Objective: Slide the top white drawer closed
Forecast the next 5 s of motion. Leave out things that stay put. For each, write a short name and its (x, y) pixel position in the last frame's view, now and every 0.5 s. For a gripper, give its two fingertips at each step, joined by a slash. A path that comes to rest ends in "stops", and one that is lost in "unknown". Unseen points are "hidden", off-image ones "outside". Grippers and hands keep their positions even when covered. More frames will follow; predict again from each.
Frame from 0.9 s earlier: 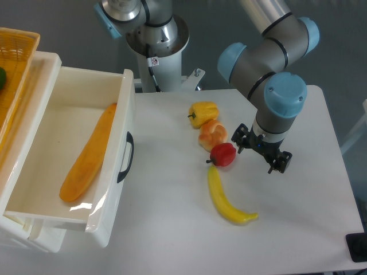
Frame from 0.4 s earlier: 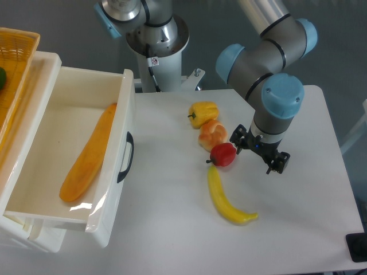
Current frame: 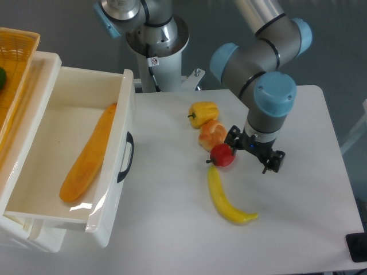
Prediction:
top white drawer: (72, 152) (72, 152) (72, 152) (72, 152) (72, 152) (72, 152) (67, 152) (58, 151) (48, 150) (38, 148) (30, 147)
long orange baguette: (89, 155) (89, 155) (89, 155) (89, 155) (89, 155) (89, 155) (82, 154) (67, 153) hidden hidden hidden
gripper: (265, 170)/(236, 154) (230, 163)/(201, 148) (194, 164)/(180, 159) (167, 164)/(167, 164) (147, 159)/(147, 159) (139, 158)/(139, 158) (129, 155)/(129, 155) (118, 153)/(118, 153) (97, 152)/(97, 152) (77, 151)/(77, 151) (65, 155)/(65, 155)

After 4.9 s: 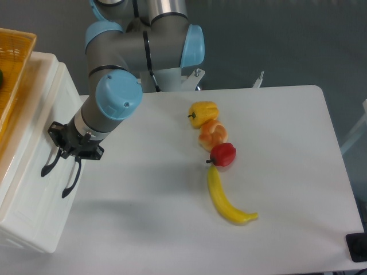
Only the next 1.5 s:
gripper: (65, 155)/(65, 155) (81, 161)/(71, 155) (160, 174)/(126, 160) (241, 175)/(206, 166)

